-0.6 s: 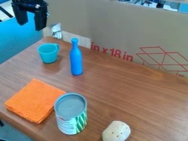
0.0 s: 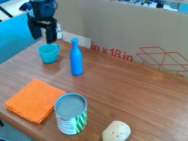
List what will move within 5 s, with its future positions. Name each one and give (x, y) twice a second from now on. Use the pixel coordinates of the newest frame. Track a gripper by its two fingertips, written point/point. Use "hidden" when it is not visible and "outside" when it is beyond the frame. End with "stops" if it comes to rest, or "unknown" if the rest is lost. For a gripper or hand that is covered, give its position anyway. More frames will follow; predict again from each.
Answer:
teal plastic cup: (48, 53) (48, 53) (48, 53) (46, 54) (43, 55) (40, 52) (24, 50) (2, 65) (1, 64) (1, 71) hidden
black robot gripper: (37, 38)/(51, 43) (39, 45)/(52, 49) (41, 51)/(53, 56) (42, 54)/(52, 59) (43, 54)/(49, 59) (41, 51)/(46, 55) (23, 48)/(28, 53) (1, 63)/(5, 67) outside outside (0, 78)/(1, 83)

